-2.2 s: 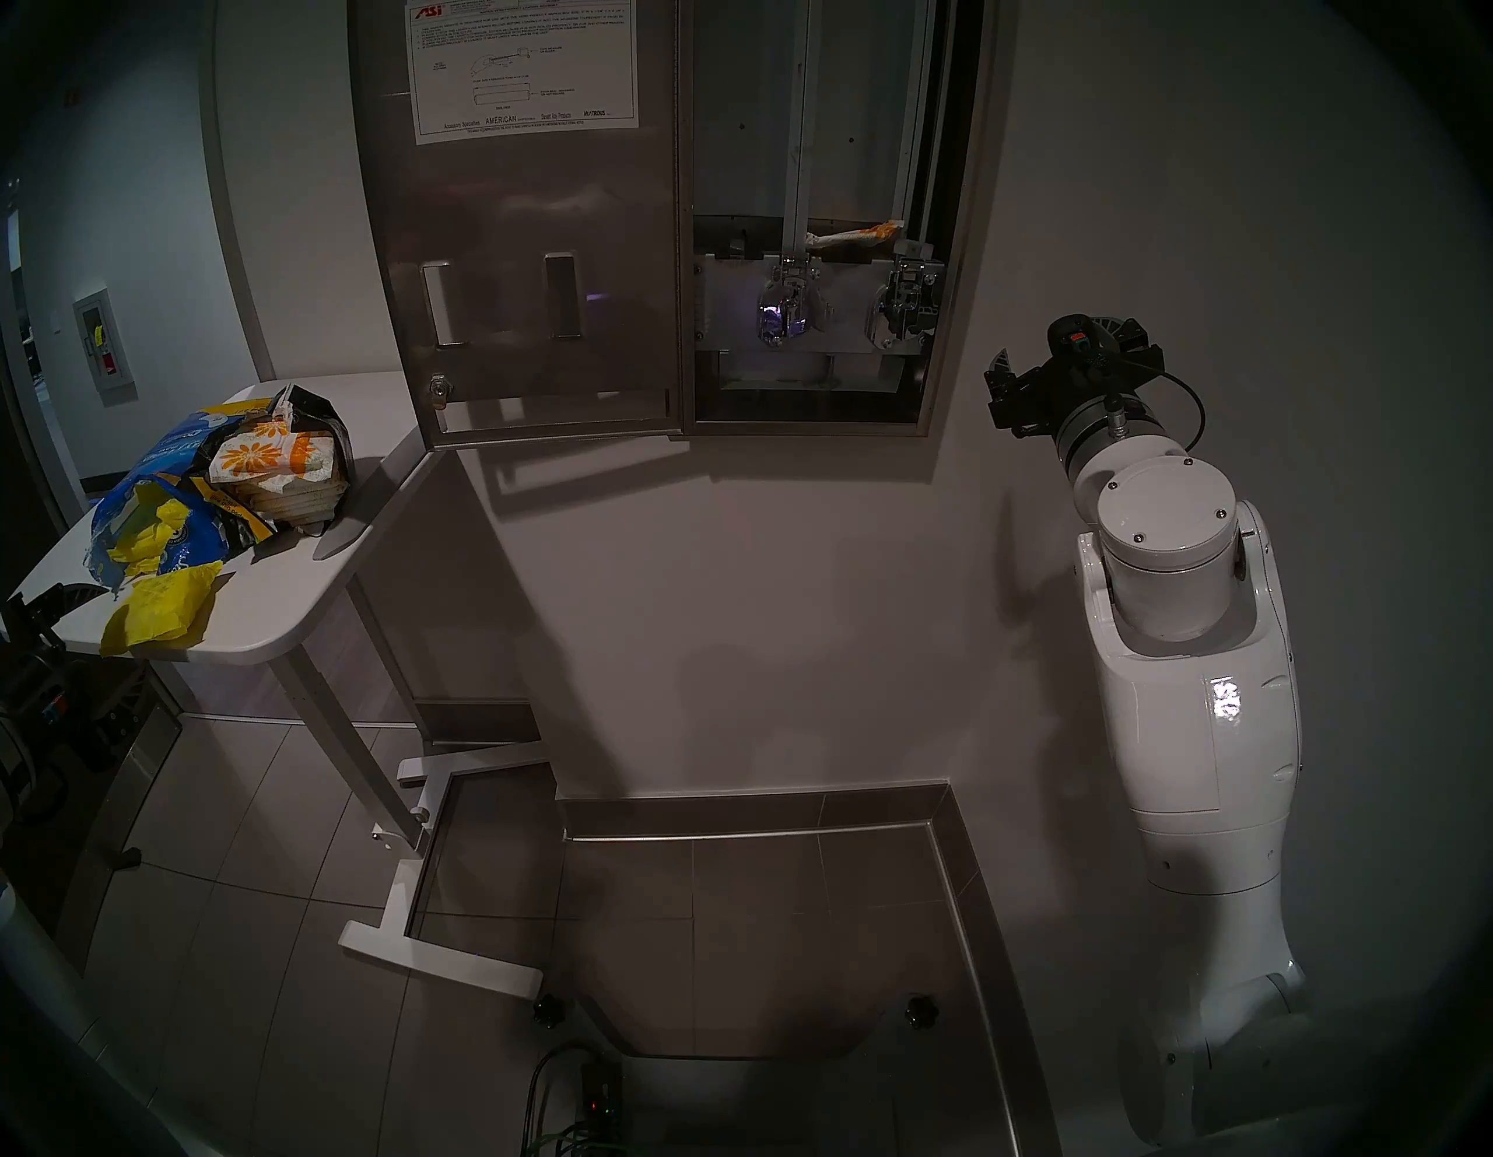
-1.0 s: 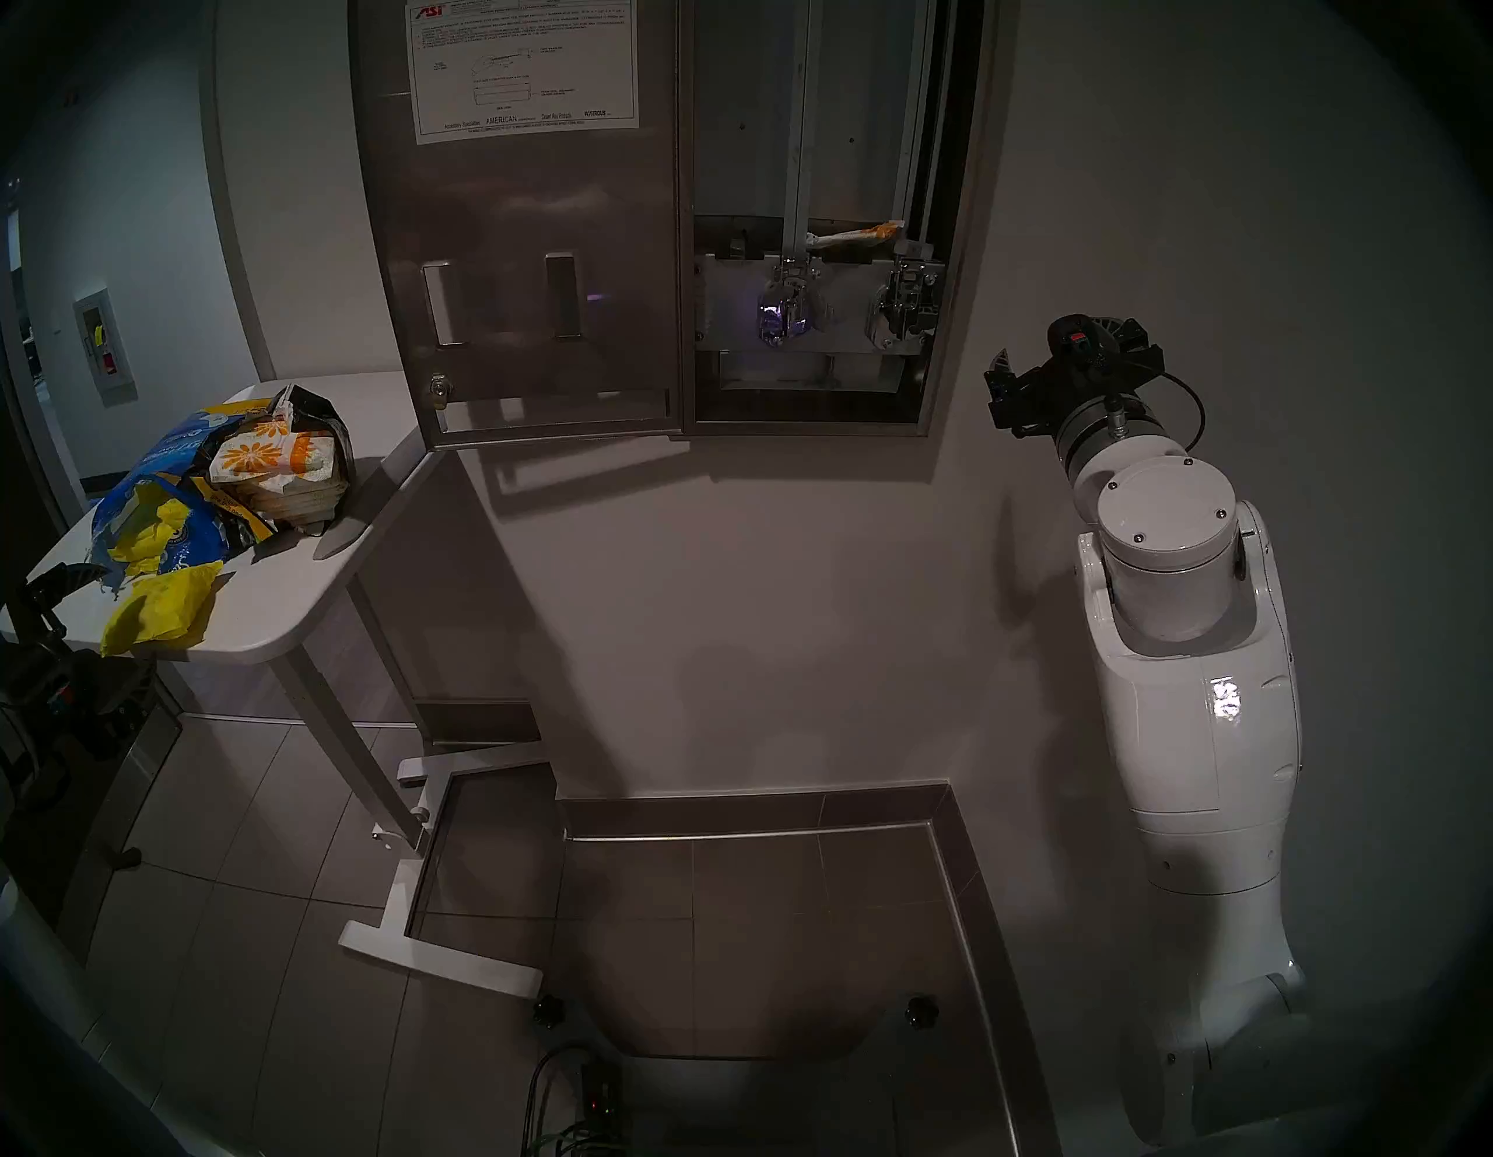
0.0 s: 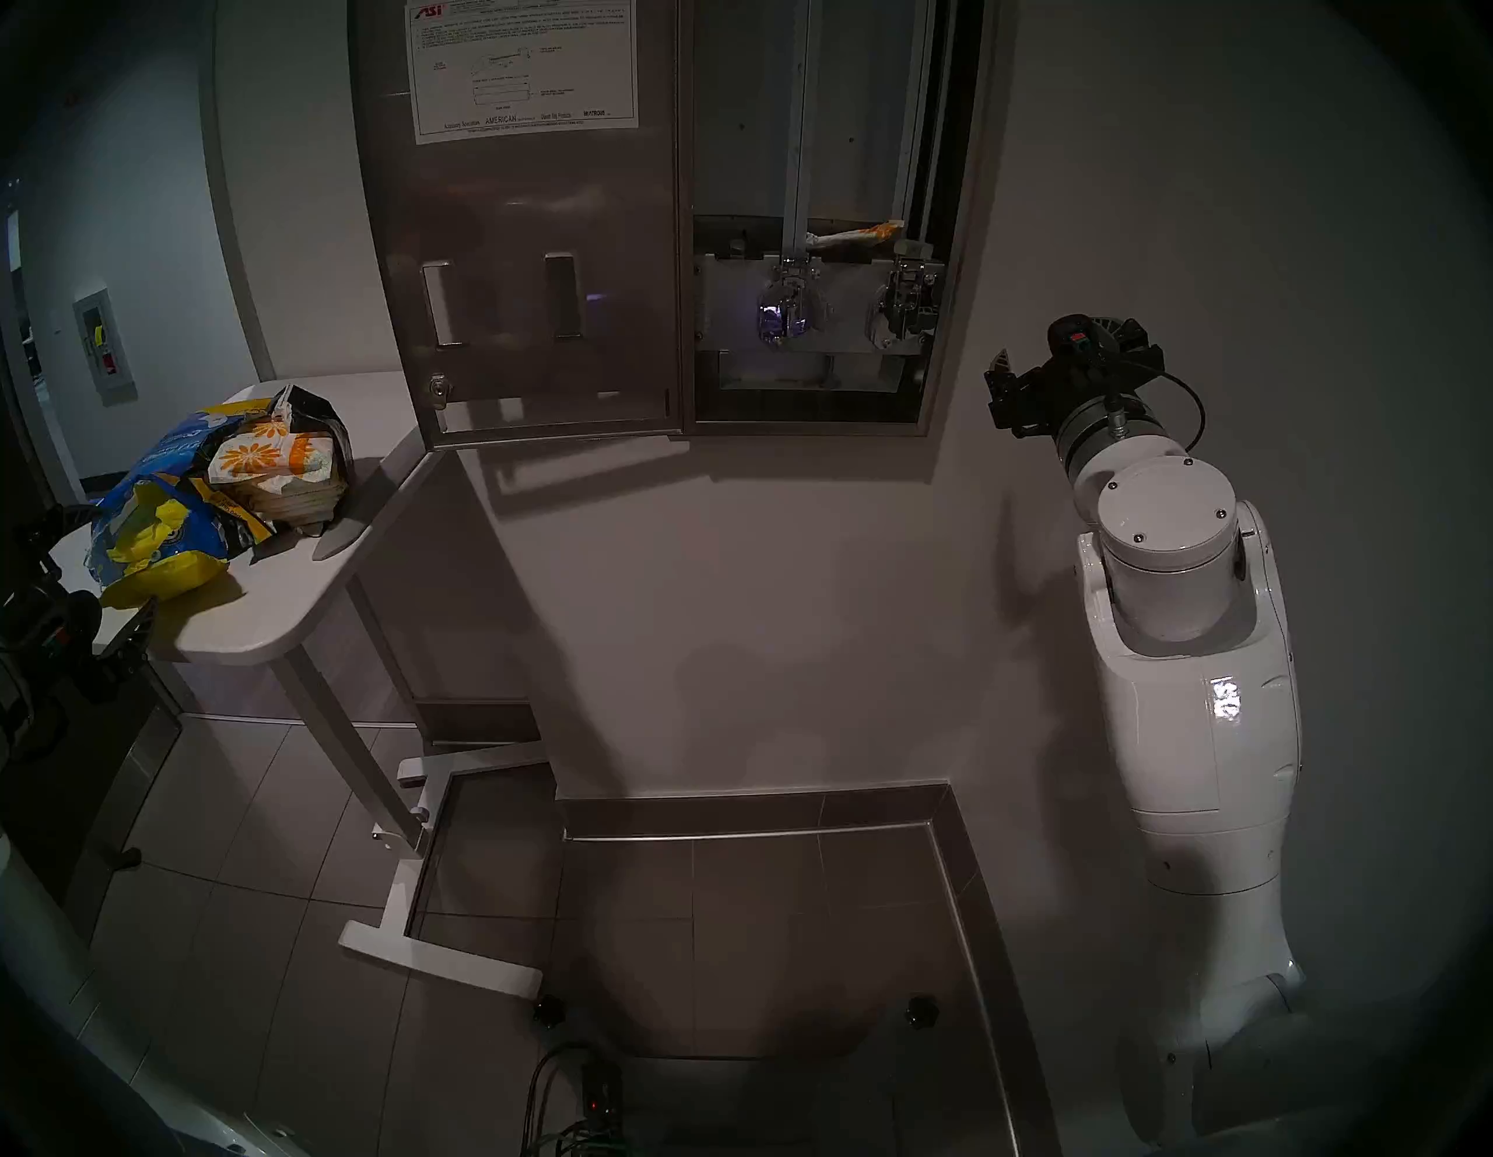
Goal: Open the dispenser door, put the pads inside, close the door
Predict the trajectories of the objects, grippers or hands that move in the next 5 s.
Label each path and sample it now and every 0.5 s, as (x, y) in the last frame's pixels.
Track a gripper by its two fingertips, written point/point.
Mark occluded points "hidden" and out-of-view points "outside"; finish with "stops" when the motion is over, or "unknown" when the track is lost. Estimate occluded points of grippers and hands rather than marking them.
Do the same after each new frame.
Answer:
yellow wrapped pad: (166, 578) (164, 577) (159, 587) (155, 595) (162, 586) (168, 582) (168, 585) (168, 585) (166, 579) (156, 544) (157, 497)
robot's left gripper: (85, 535)/(123, 619) (84, 528)/(121, 612) (79, 554)/(111, 637) (77, 567)/(108, 650) (84, 549)/(117, 629) (88, 539)/(121, 619) (91, 550)/(119, 631) (107, 610)/(115, 633) (103, 617)/(104, 620) (94, 591)/(95, 595) (91, 537)/(92, 541)

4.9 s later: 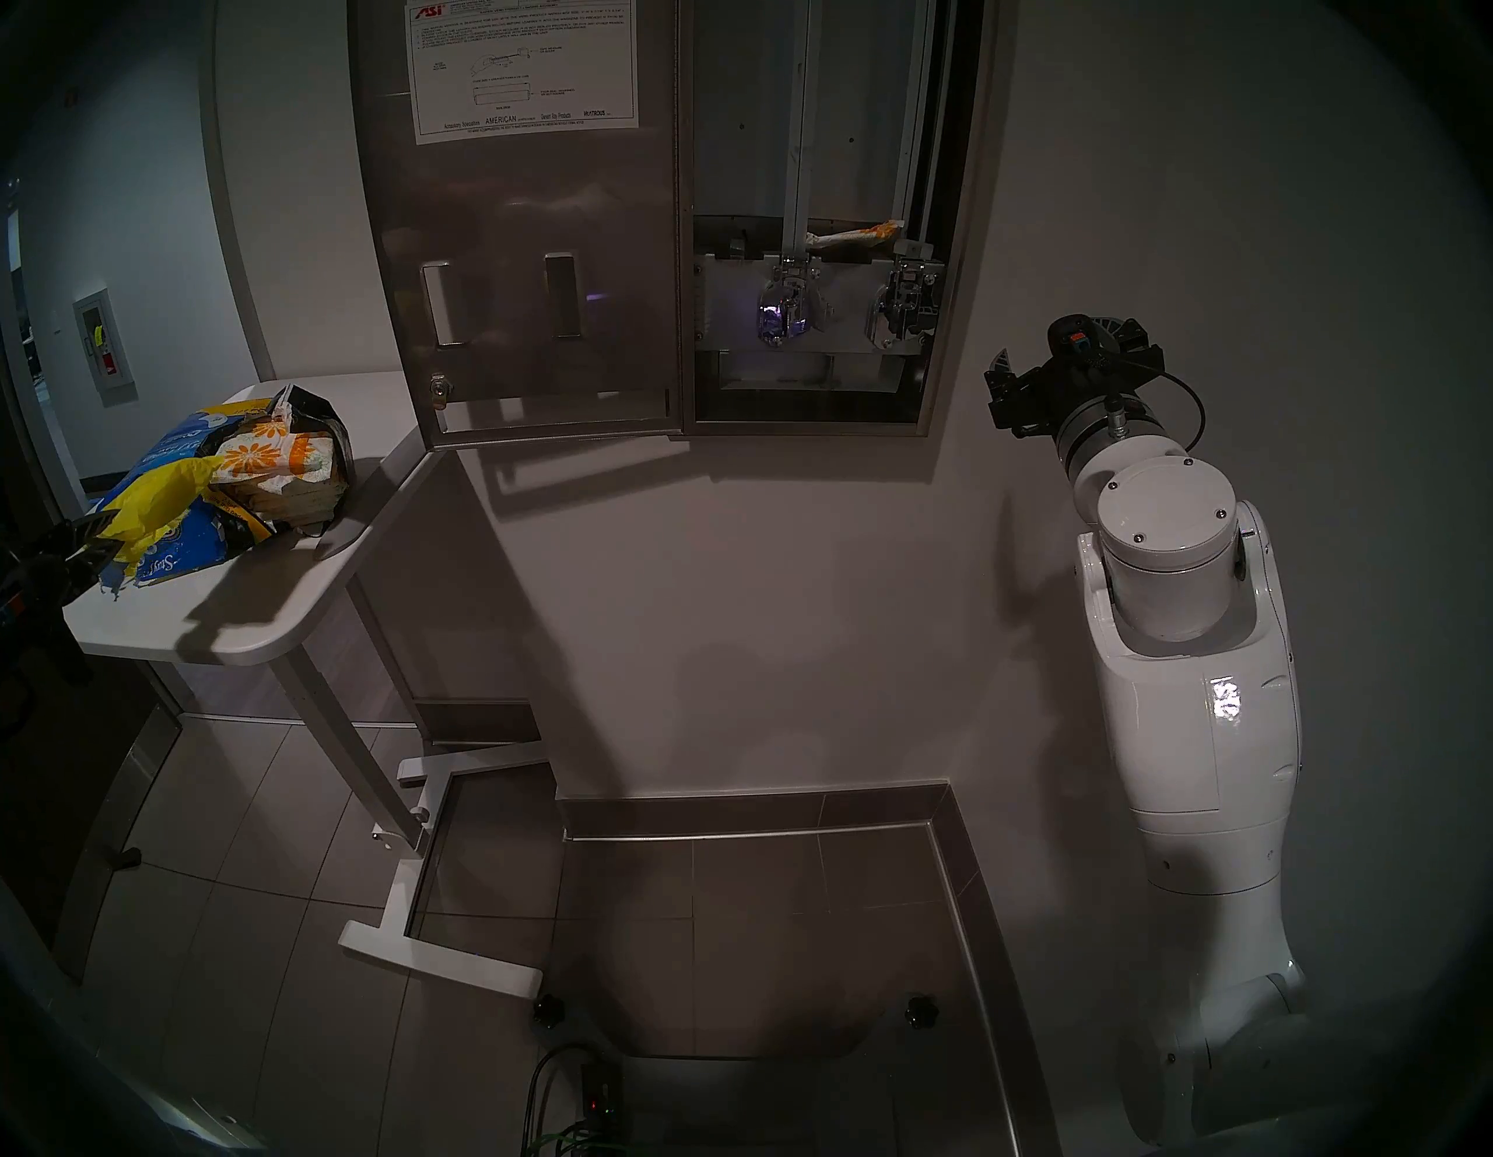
yellow wrapped pad: (156, 502) (159, 482) (174, 467) (239, 410) (371, 395) (521, 413) (620, 404) (692, 383) (734, 357) (743, 336) (751, 315)
robot's left gripper: (91, 544)/(92, 548) (90, 527)/(91, 531) (95, 518)/(96, 521) (127, 456)/(129, 460) (250, 422)/(252, 428) (406, 429)/(407, 435) (521, 416)/(522, 421) (579, 386)/(579, 391) (643, 366)/(644, 371) (701, 353)/(701, 358) (691, 328)/(691, 333)

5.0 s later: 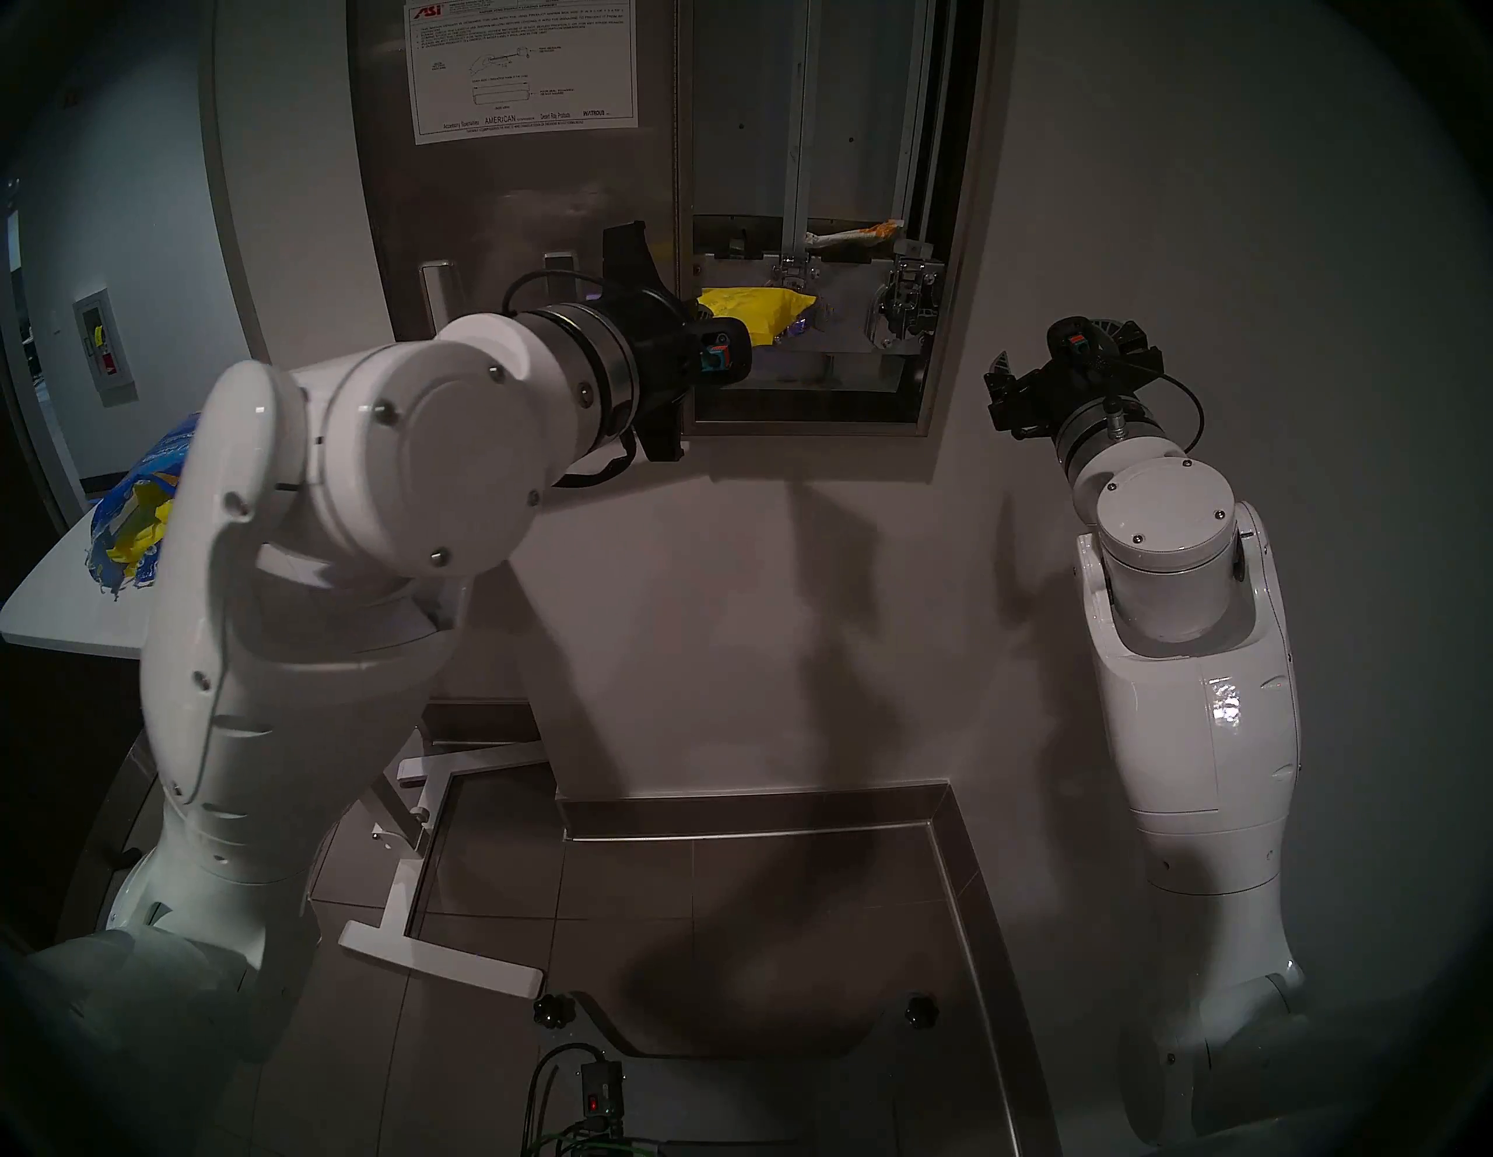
yellow wrapped pad: (751, 315) (732, 280) (735, 236) (730, 238) (732, 236) (737, 233) stops
robot's left gripper: (691, 328)/(691, 333) (689, 295)/(690, 299) (692, 253)/(693, 257) (685, 255)/(685, 259) (697, 249)/(697, 253) (712, 241)/(713, 245) (708, 226)/(709, 230) (719, 218)/(719, 221) (732, 205)/(732, 209) (734, 208)/(734, 211) (734, 220)/(735, 223)

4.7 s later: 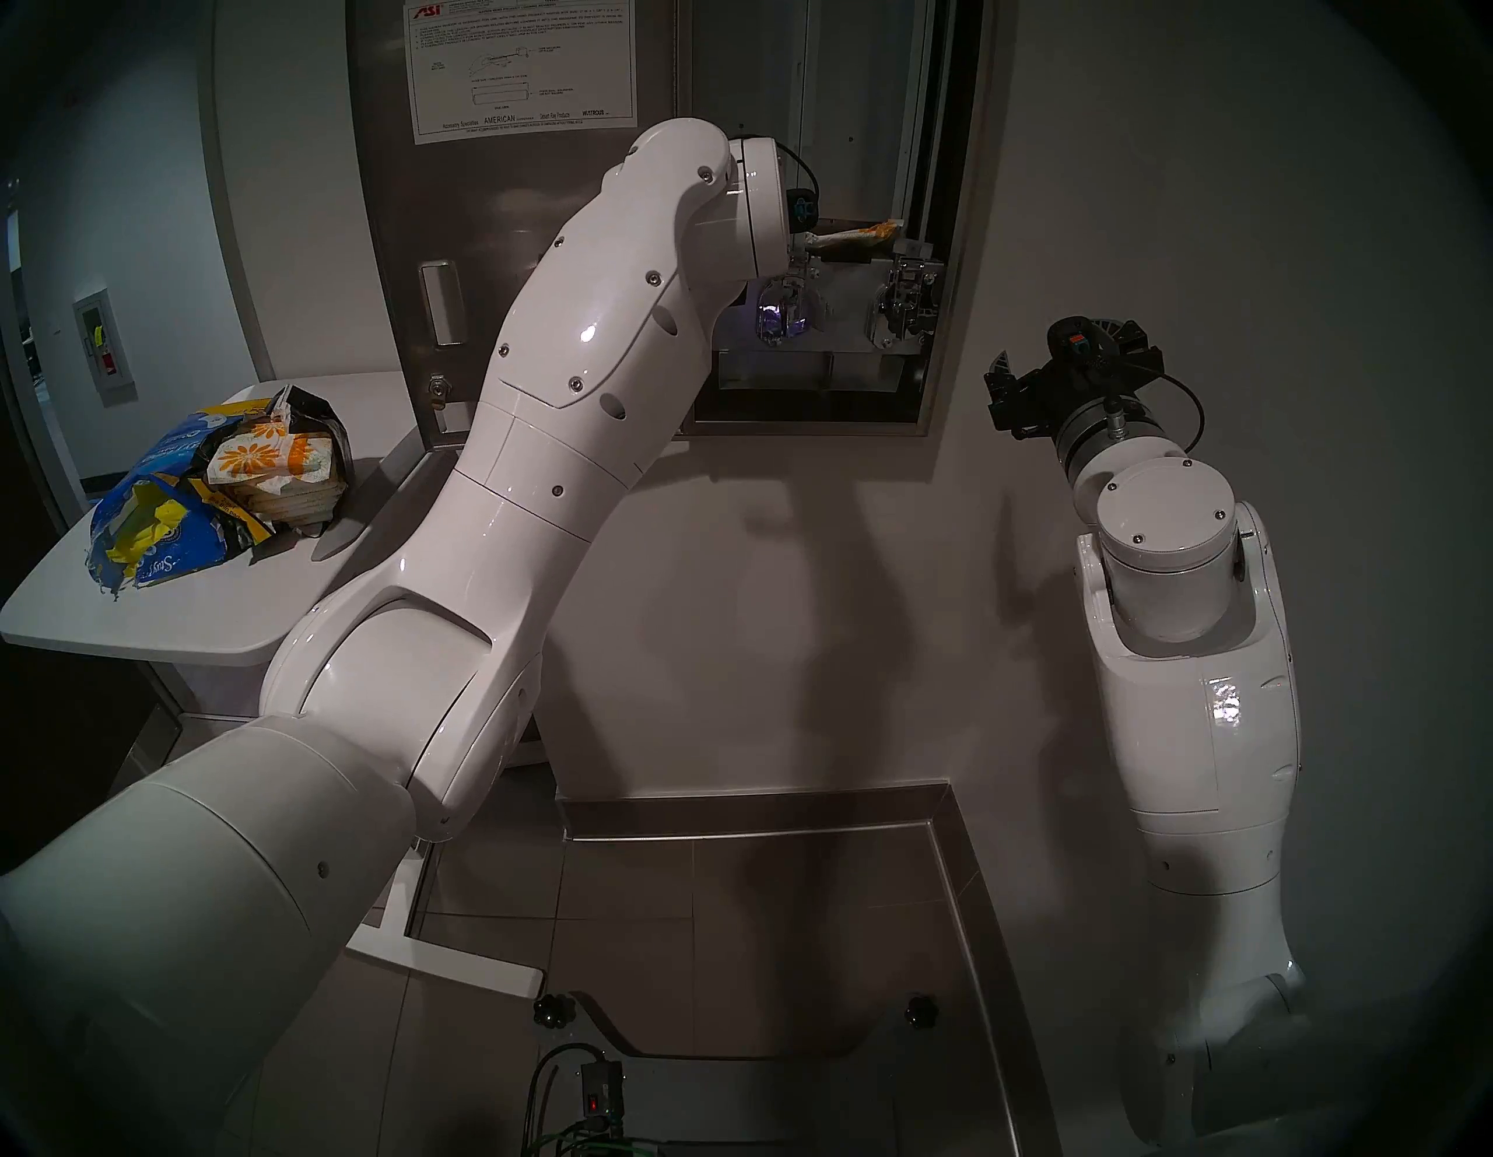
yellow wrapped pad: (742, 226) (744, 231) (744, 236) (744, 232) (739, 289) (735, 378) (735, 397) stops
robot's left gripper: (733, 214)/(733, 217) (741, 225)/(741, 228) (737, 232)/(738, 235) (726, 249)/(730, 330) (736, 234)/(739, 318) (788, 167)/(789, 263) (807, 87)/(813, 199) outside/(819, 96) outside outside/(688, 118) (513, 139)/(574, 255)

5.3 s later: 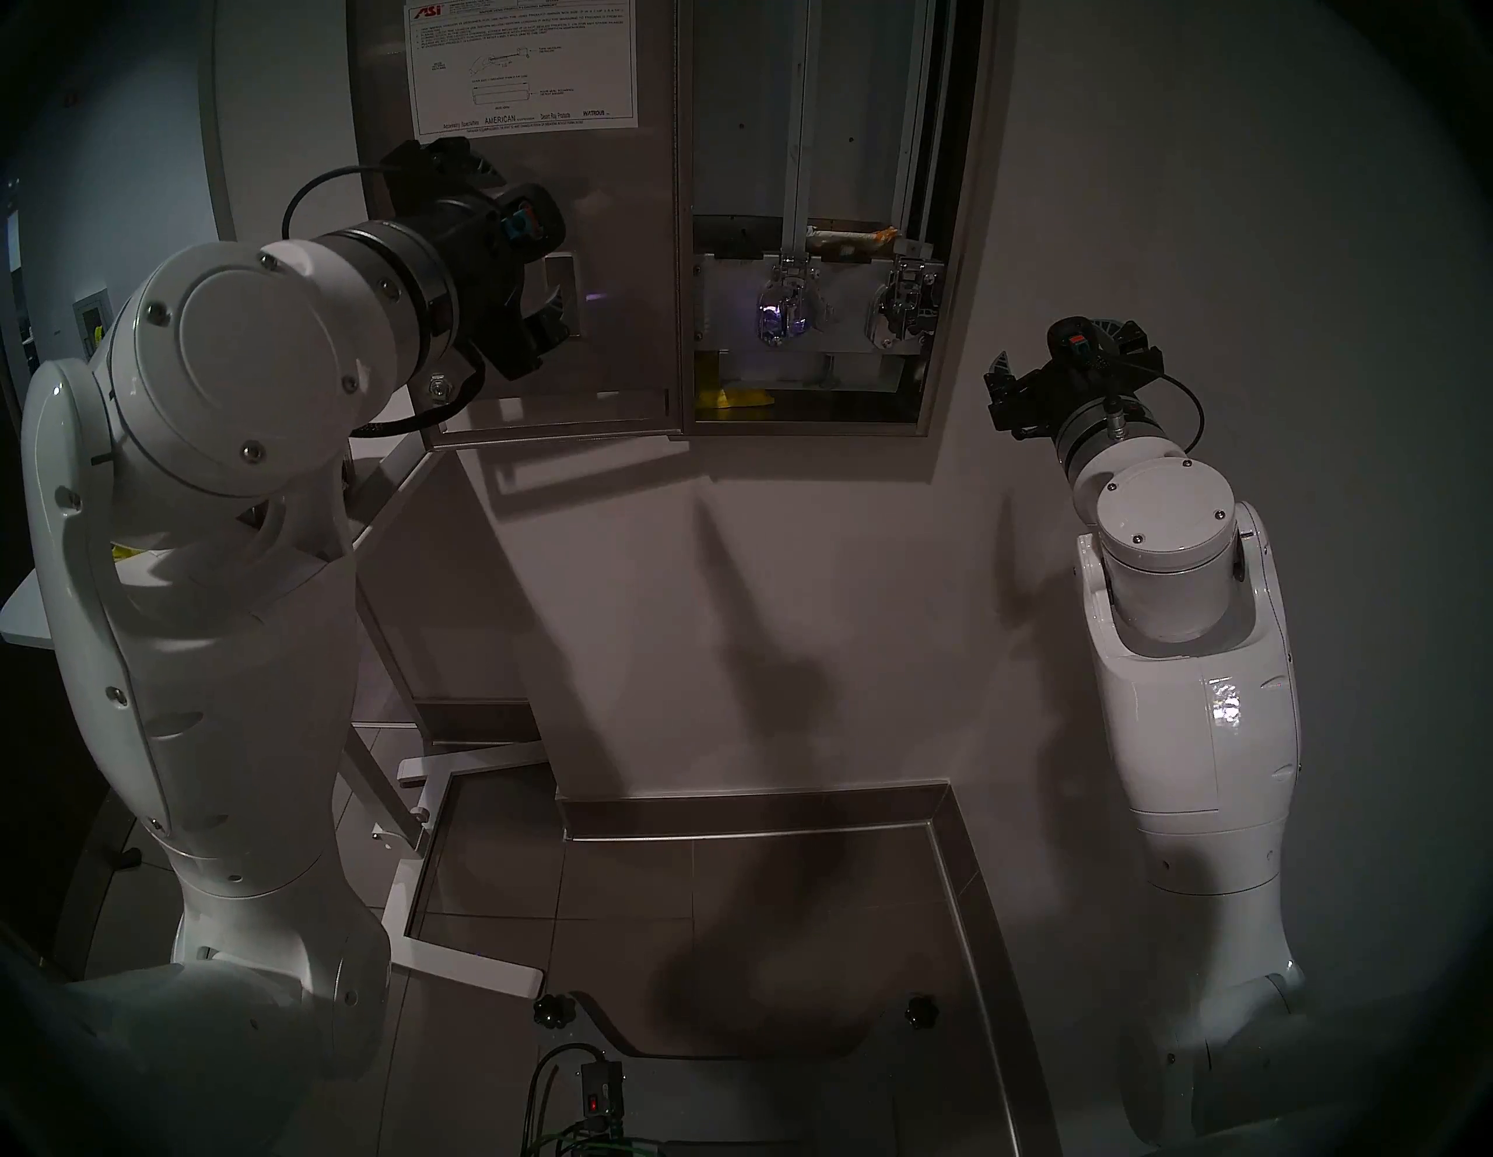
robot's left gripper: (480, 182)/(539, 293) (446, 213)/(505, 320) (356, 203)/(417, 310) (274, 218)/(331, 323) (202, 227)/(251, 322) (204, 236)/(247, 324) (225, 239)/(260, 324) (256, 246)/(266, 271) (238, 246)/(239, 248) (200, 276)/(202, 278) (201, 272)/(203, 273)

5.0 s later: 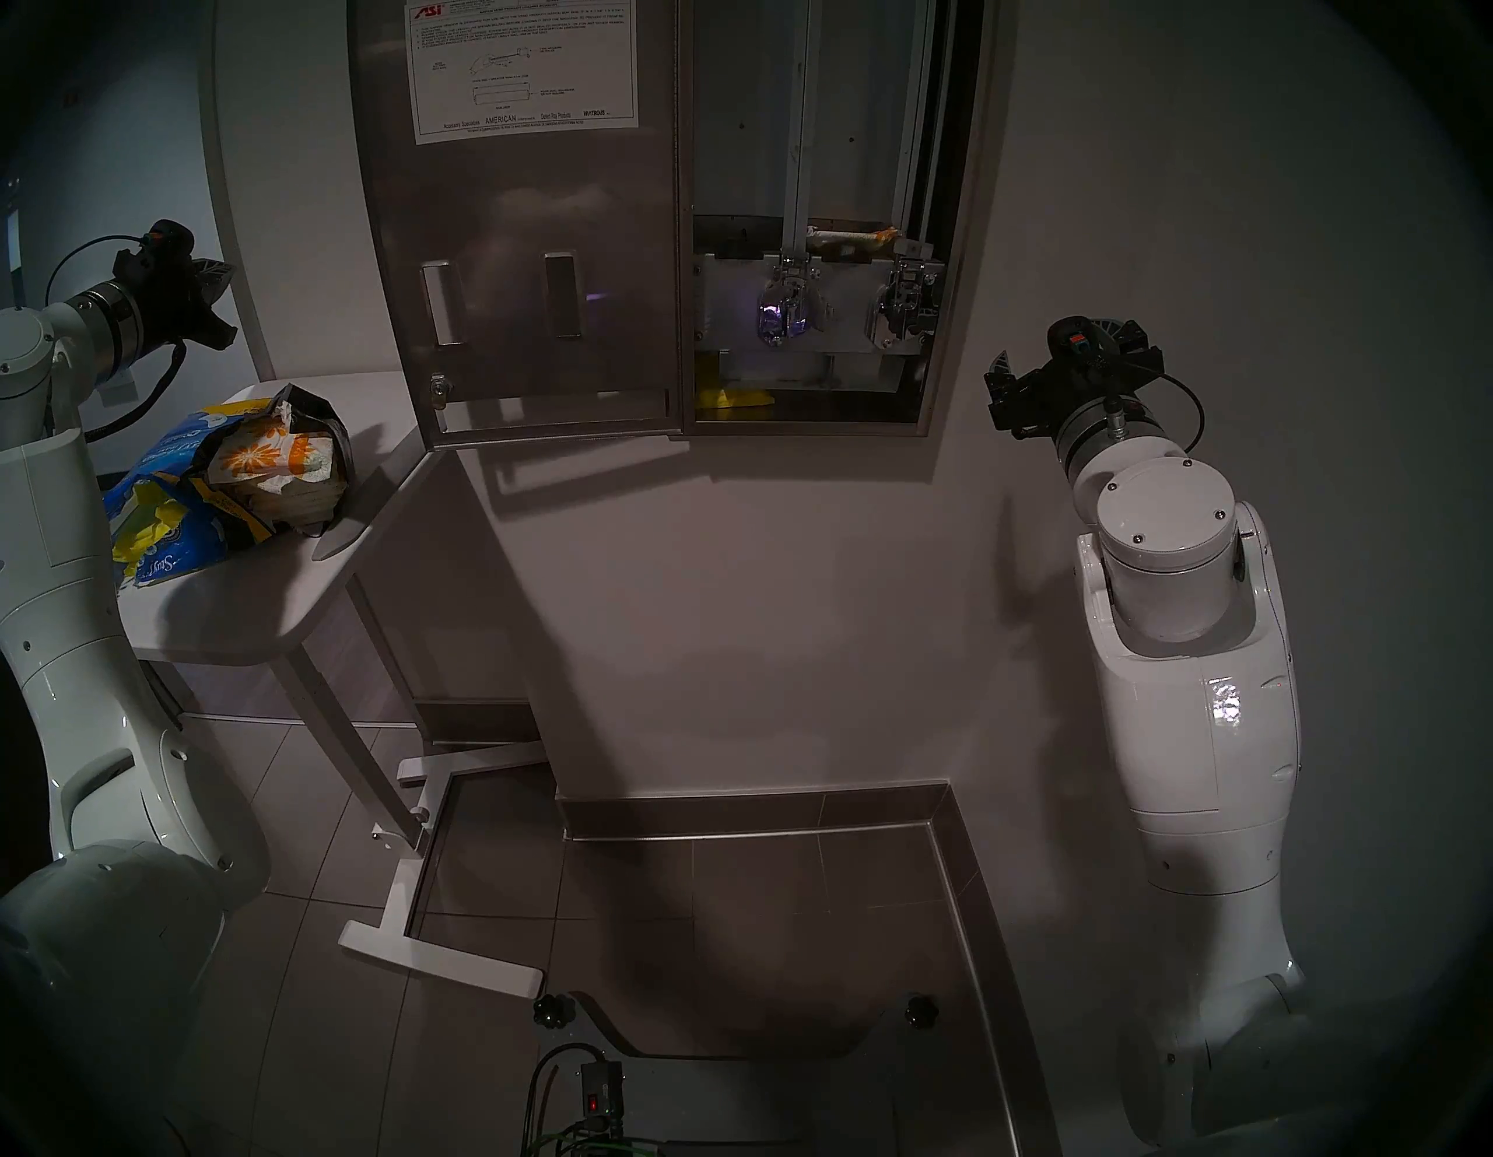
steel dispenser door: (525, 215) (525, 215) (525, 215) (525, 215) (525, 215) (524, 215) (520, 217) (518, 220) (519, 225) (531, 232) (586, 250)
robot's left gripper: (201, 272)/(203, 273) (247, 260)/(249, 263) (294, 252)/(296, 254) (312, 255)/(315, 257) (341, 241)/(343, 243) (353, 233)/(355, 235) (349, 218)/(351, 220) (342, 197)/(344, 199) (337, 197)/(340, 200) (341, 191)/(343, 194) (453, 158)/(455, 163)
robot's right gripper: (1101, 339)/(1019, 369) (1102, 339)/(1019, 369) (1102, 339)/(1019, 369) (1101, 339)/(1019, 369) (1101, 339)/(1019, 369) (1102, 339)/(1019, 369) (1101, 339)/(1018, 369) (1100, 342)/(1018, 372) (1096, 354)/(1015, 384) (1093, 363)/(1013, 393) (1091, 368)/(1012, 397)

